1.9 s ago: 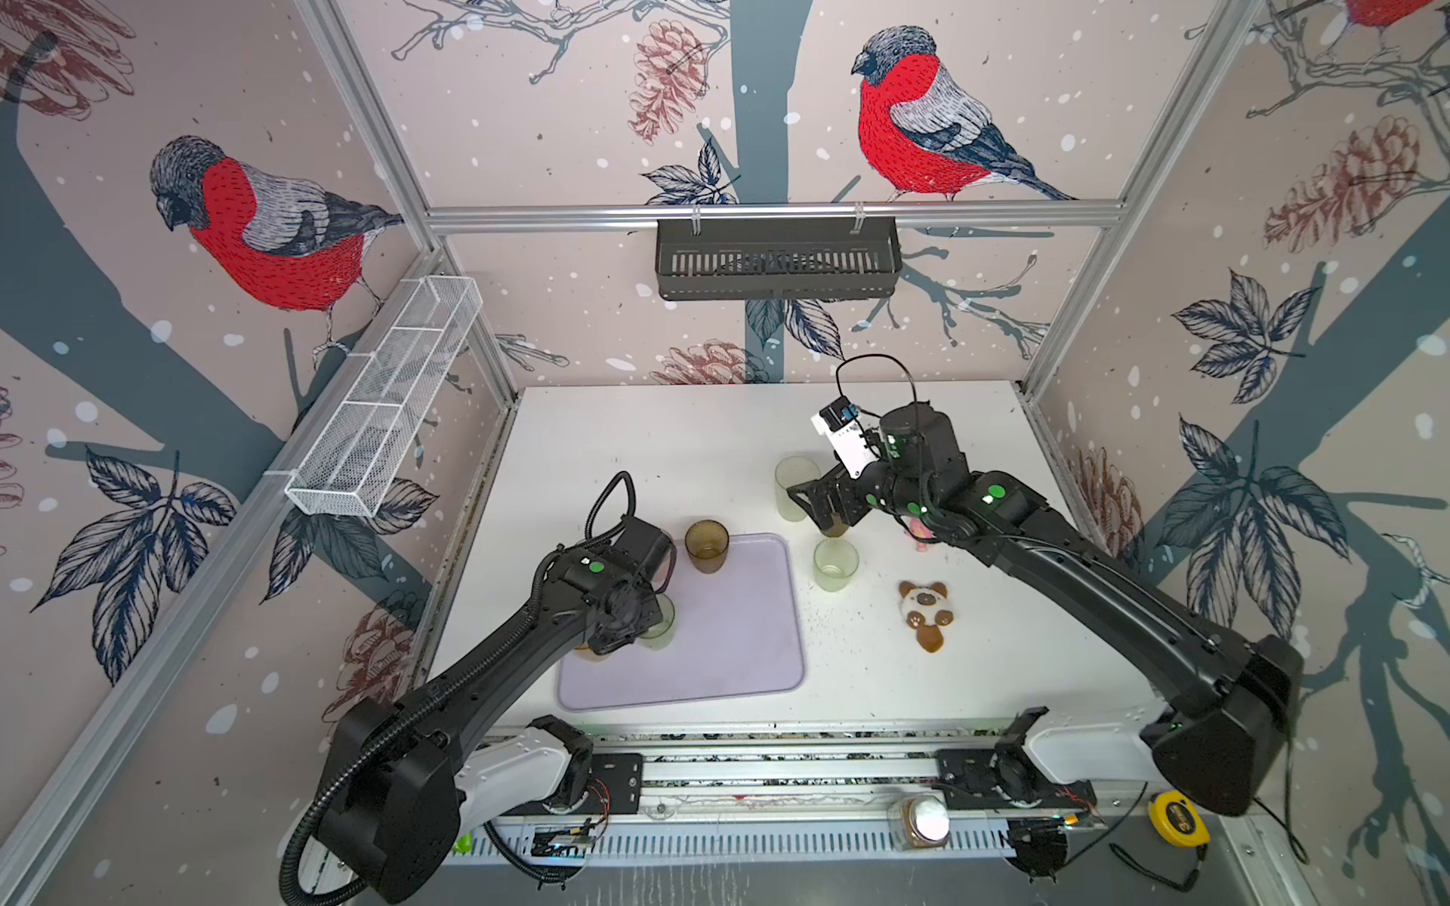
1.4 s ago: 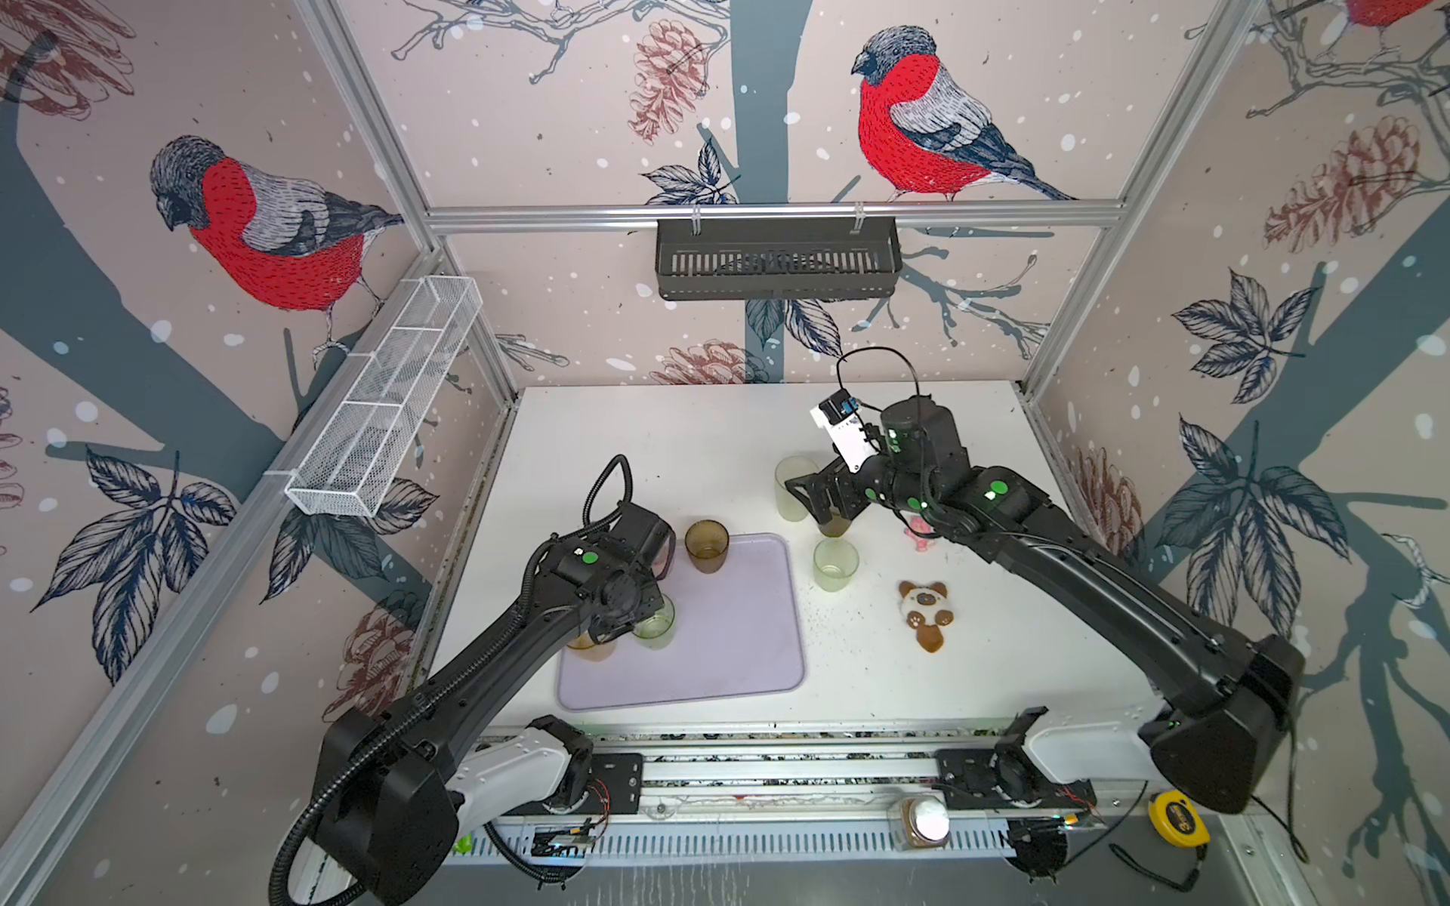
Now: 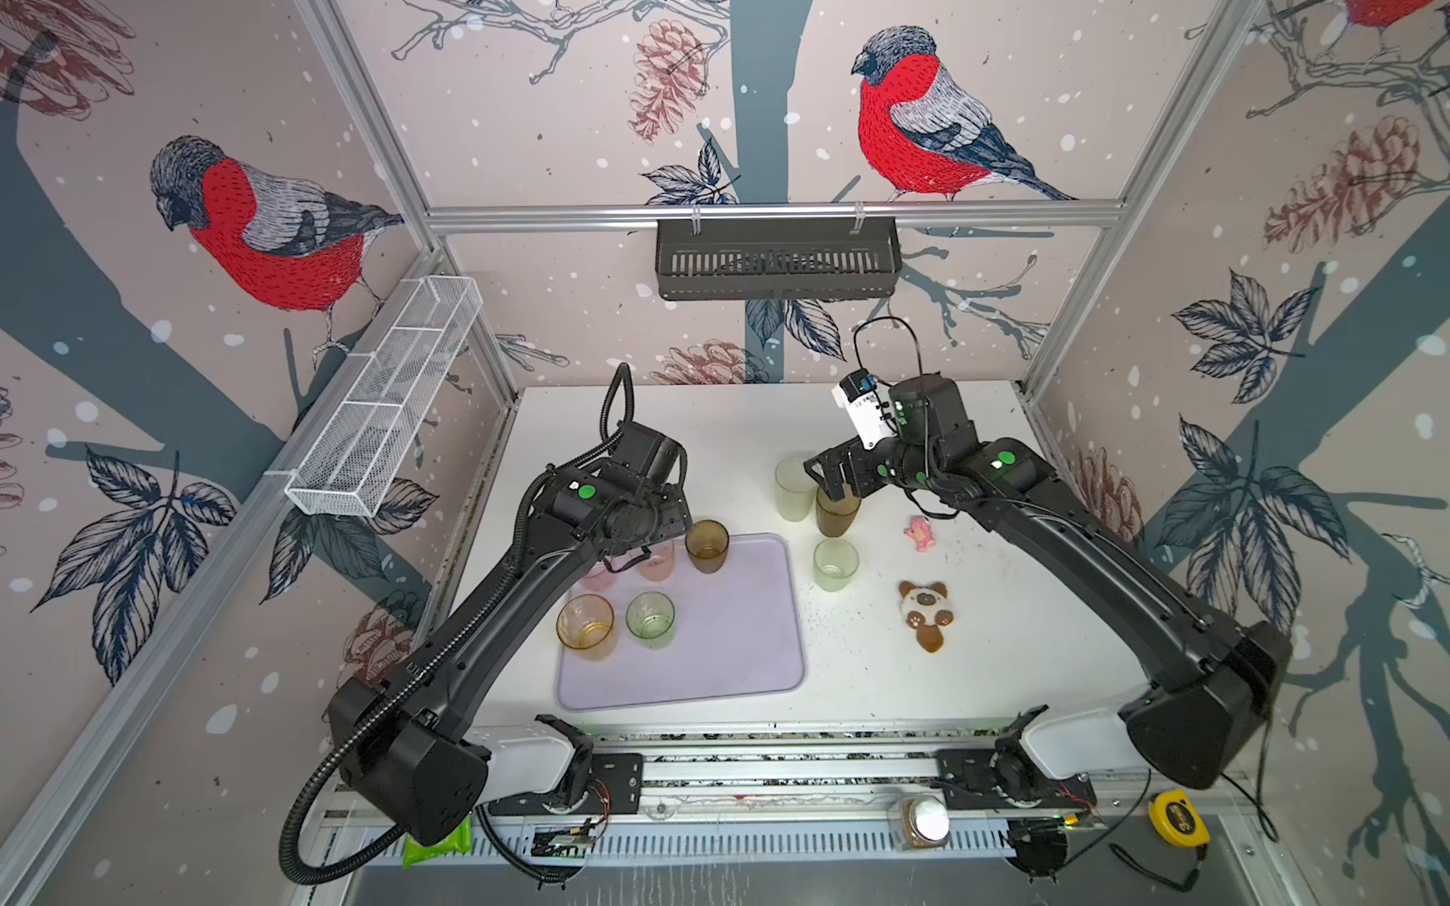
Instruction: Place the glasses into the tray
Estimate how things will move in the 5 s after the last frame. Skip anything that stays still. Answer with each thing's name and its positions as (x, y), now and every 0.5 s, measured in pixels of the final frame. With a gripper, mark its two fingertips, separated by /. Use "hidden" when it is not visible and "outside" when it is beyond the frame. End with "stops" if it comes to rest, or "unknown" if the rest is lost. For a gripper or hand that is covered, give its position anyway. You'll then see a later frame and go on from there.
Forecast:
short pale green glass: (834, 564) (834, 564) (834, 564) (834, 564) (834, 564) (834, 564) (834, 564) (836, 564) (838, 564) (831, 556) (811, 544)
robot's left gripper: (636, 529)/(681, 515) (671, 490)/(717, 476) (696, 487)/(742, 476) (715, 489)/(761, 480) (714, 491)/(760, 482) (713, 490)/(759, 480) (709, 490)/(755, 479) (709, 490)/(755, 480) (708, 489)/(754, 479) (703, 495)/(749, 484) (690, 497)/(736, 485)
robot's right gripper: (806, 465)/(853, 443) (834, 499)/(885, 483) (839, 527)/(888, 516) (845, 540)/(884, 532) (845, 548)/(872, 542) (845, 552)/(862, 548) (847, 554)/(857, 552) (850, 556)/(855, 555) (854, 555)/(856, 554) (848, 544)/(850, 543) (823, 531)/(825, 530)

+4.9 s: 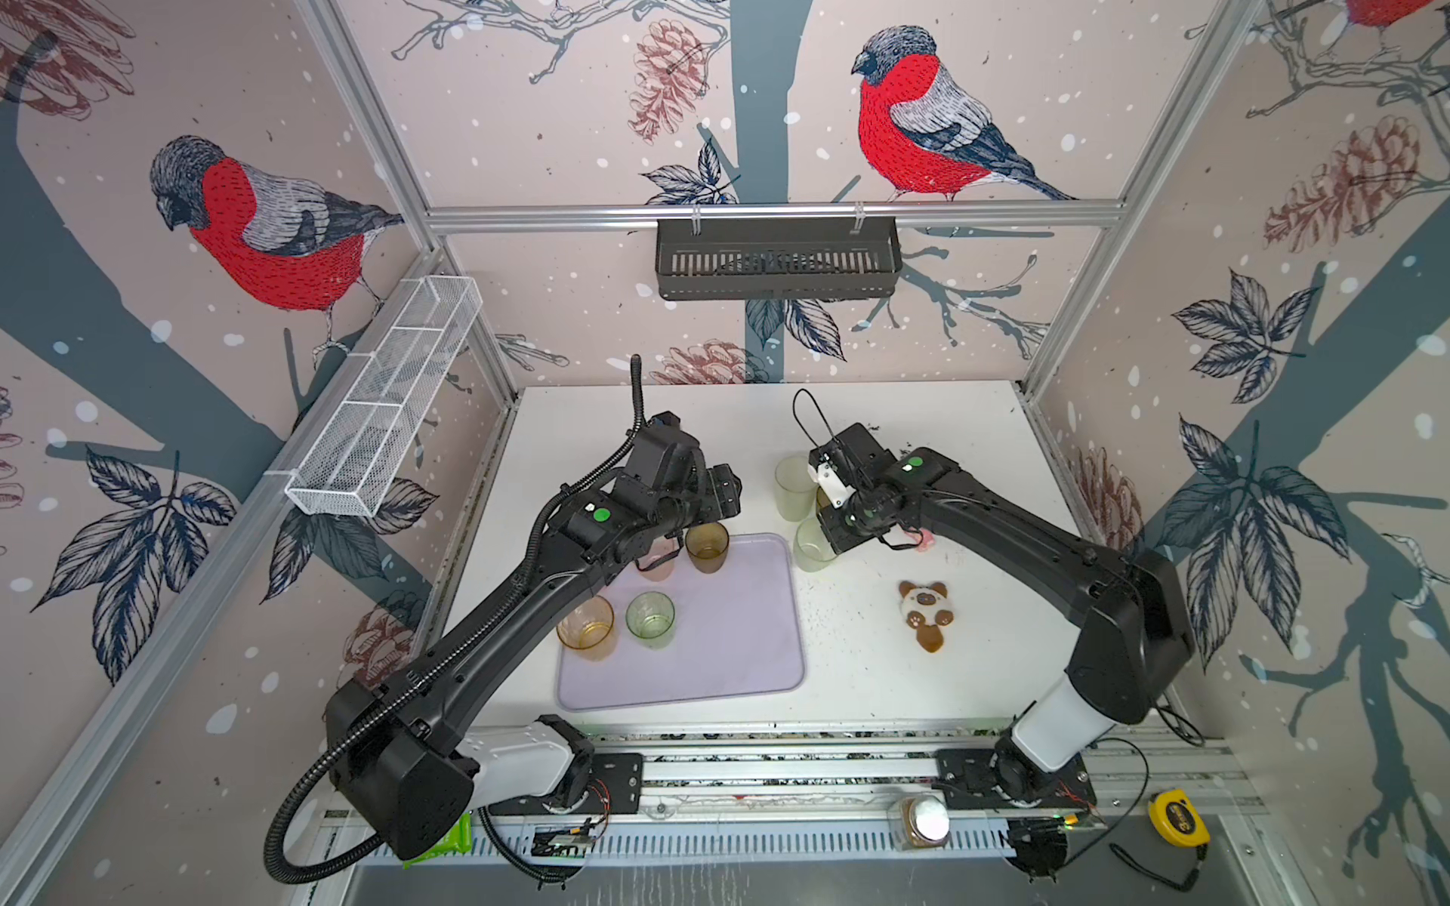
short pale green glass: (816, 546) (797, 539) (784, 540) (770, 541) stops
robot's left gripper: (692, 496)/(739, 484) (679, 508)/(725, 495) (668, 513)/(714, 499) (658, 521)/(704, 505) stops
robot's right gripper: (830, 532)/(831, 531) (811, 526)/(813, 526) (794, 523)/(795, 522) (783, 525)/(785, 524) (778, 524)/(779, 523) (775, 525)/(777, 524) (775, 527)/(777, 526) (775, 528)/(777, 527) (775, 528)/(777, 527) (772, 527)/(778, 524) (763, 513)/(775, 506)

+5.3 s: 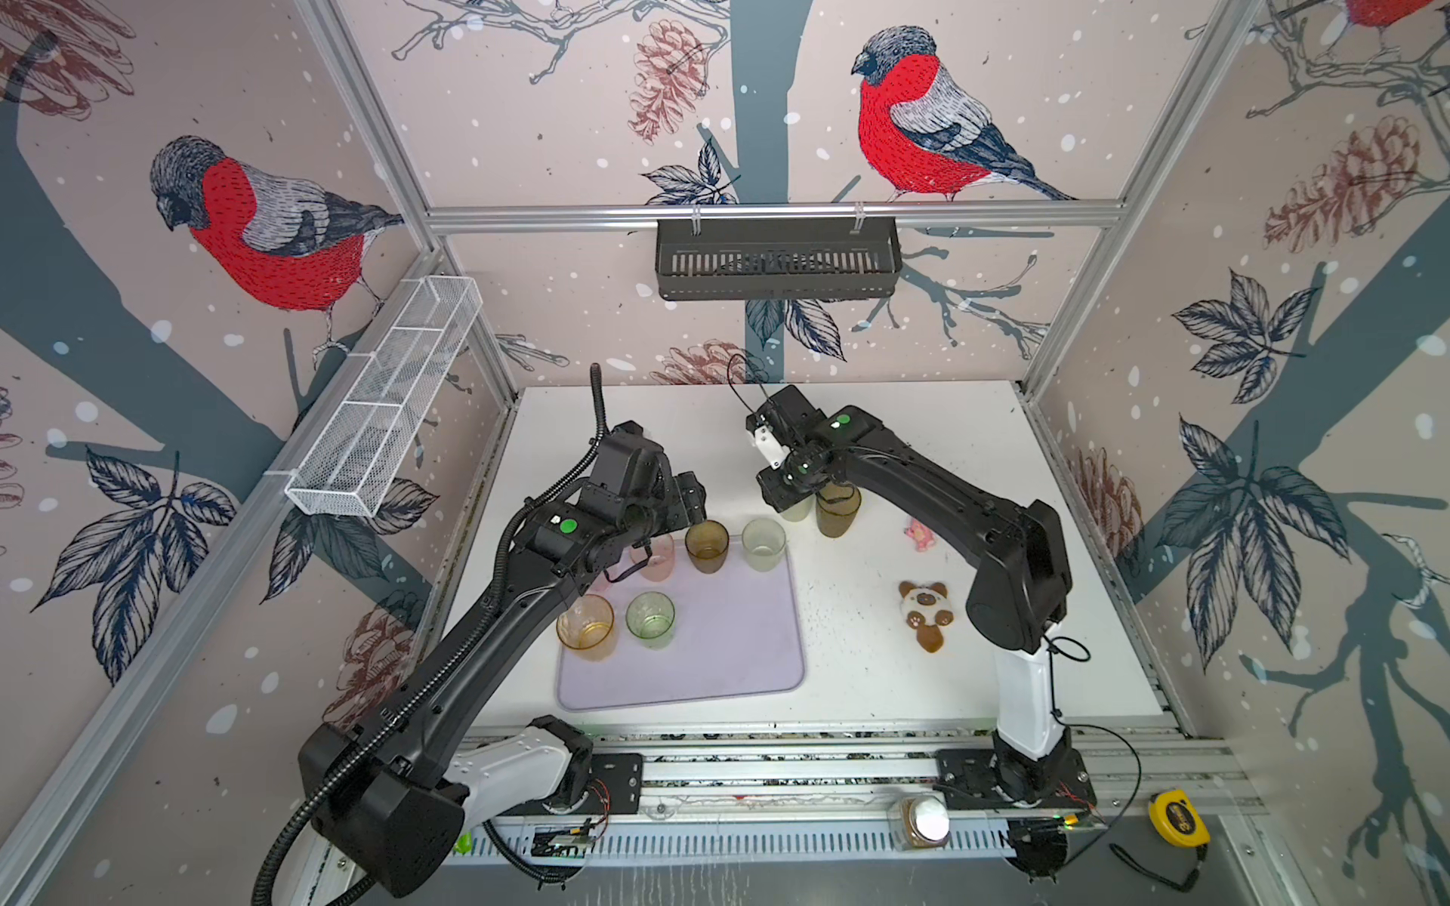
robot's left gripper: (656, 505)/(703, 492) (684, 489)/(730, 479) (728, 488)/(770, 483) (753, 466)/(792, 463) (762, 467)/(795, 465) (768, 470)/(792, 469) (770, 475)/(787, 474) (772, 475)/(783, 475) (773, 476)/(780, 475) (771, 475)/(775, 475) (761, 467)/(764, 467)
robot's right gripper: (765, 497)/(784, 486) (792, 480)/(824, 469) (829, 484)/(872, 473) (844, 486)/(891, 476) (856, 489)/(904, 478) (862, 489)/(913, 478) (865, 487)/(917, 475) stops

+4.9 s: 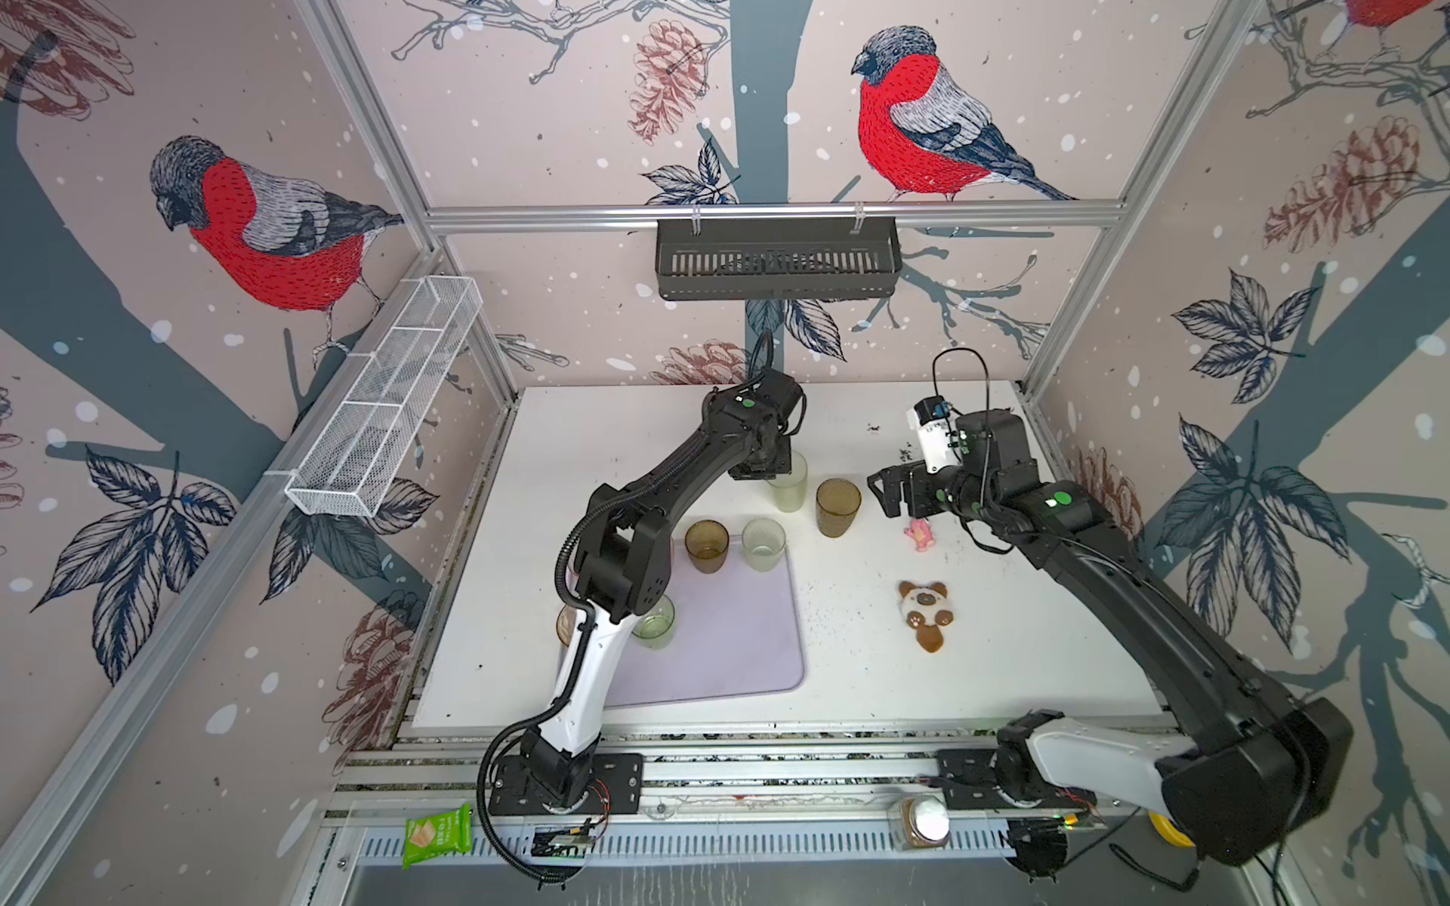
tall frosted pale glass: (788, 480) (775, 458) (766, 442) (749, 453) (735, 481) (727, 519) (723, 549) (725, 569) (719, 577) (716, 584) (713, 595)
robot's left gripper: (764, 471)/(767, 471) (751, 450)/(753, 450) (738, 435)/(741, 435) (721, 442)/(724, 442) (705, 474)/(708, 474) (696, 513)/(699, 512) (695, 544)/(697, 543) (696, 559)/(699, 559) (691, 567)/(694, 567) (688, 576)/(691, 576) (686, 584)/(689, 584)

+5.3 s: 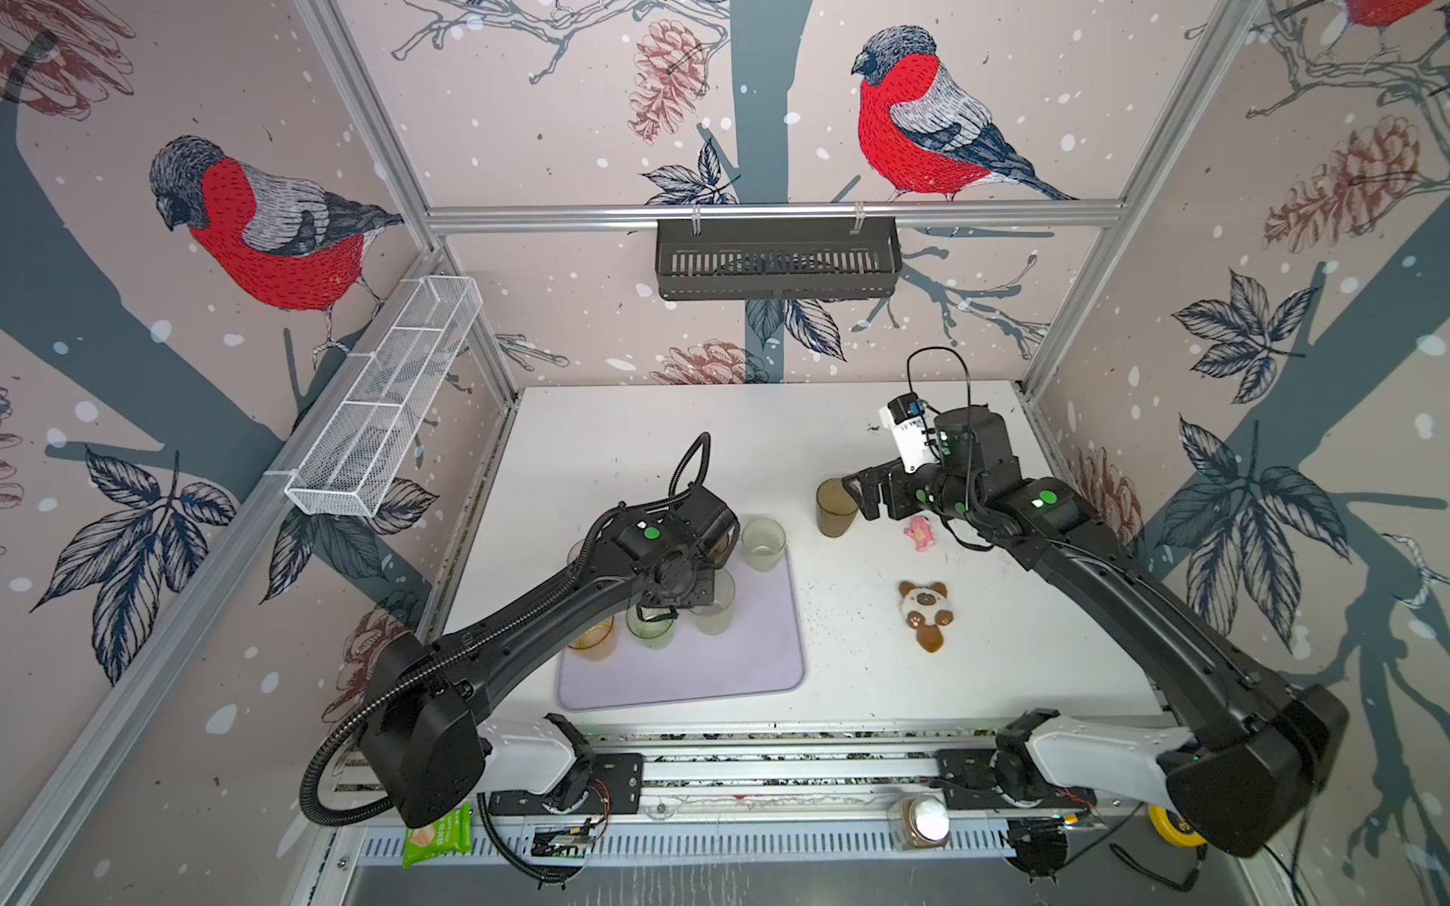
robot's left gripper: (683, 590)/(686, 591) (682, 593)/(685, 593) (681, 599)/(684, 599) (683, 599)/(686, 599) (683, 599)/(686, 599) (677, 598)/(690, 599) (669, 594)/(693, 594) (679, 555)/(707, 554) (690, 535)/(719, 534) (686, 510)/(726, 510) (686, 506)/(738, 504)

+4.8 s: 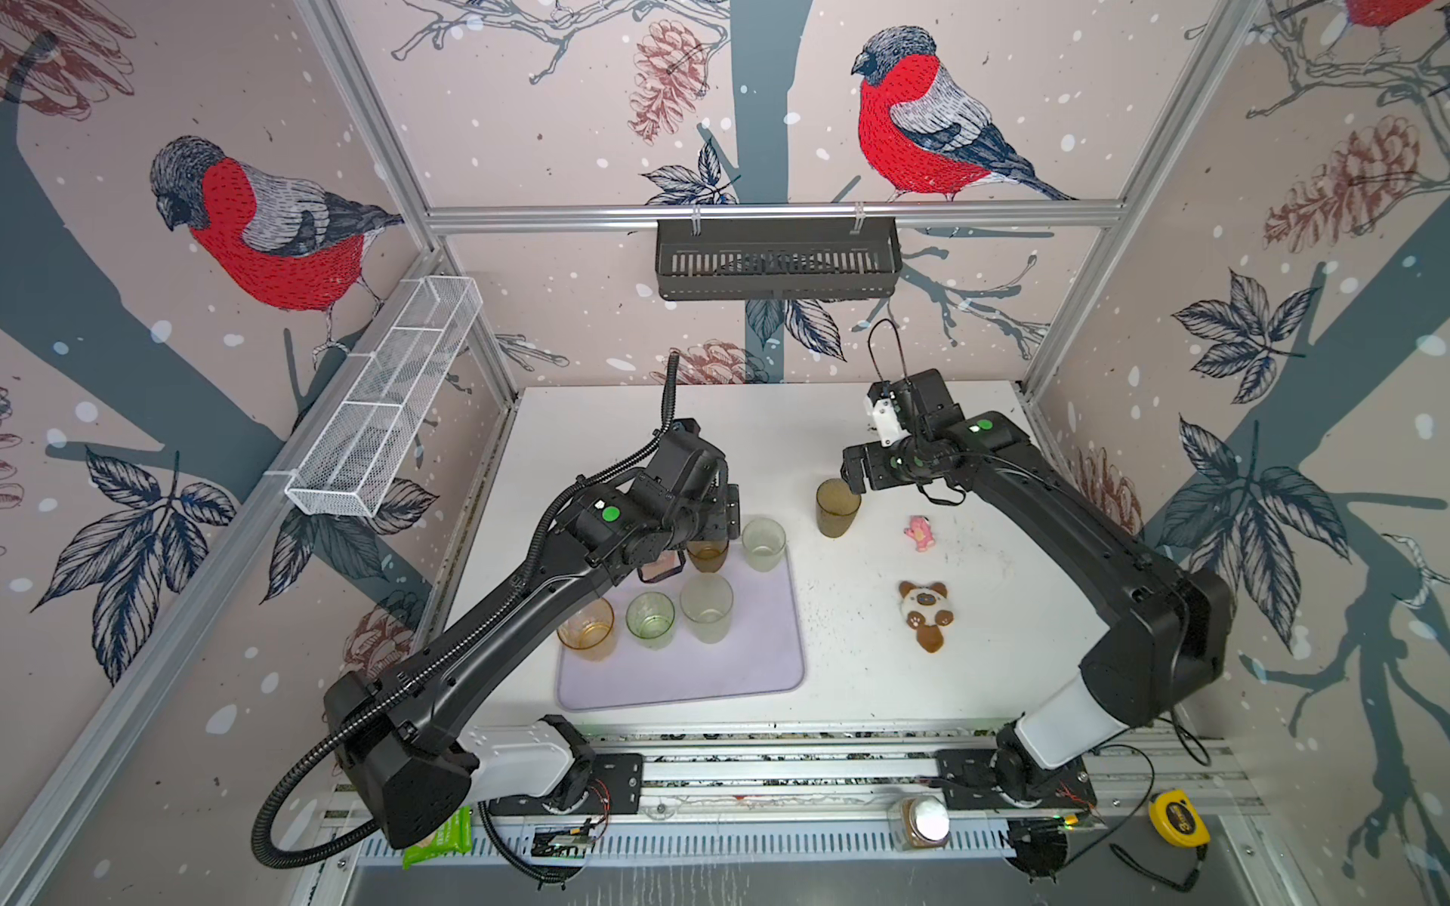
robot's right gripper: (842, 471)/(894, 463) (847, 476)/(895, 468) (844, 479)/(884, 472) (848, 490)/(878, 484) (852, 494)/(871, 490) (854, 494)/(867, 491) (857, 491)/(863, 489) (860, 491)/(862, 490) (861, 488)/(862, 488) (856, 489)/(858, 488) (849, 509)/(851, 508)

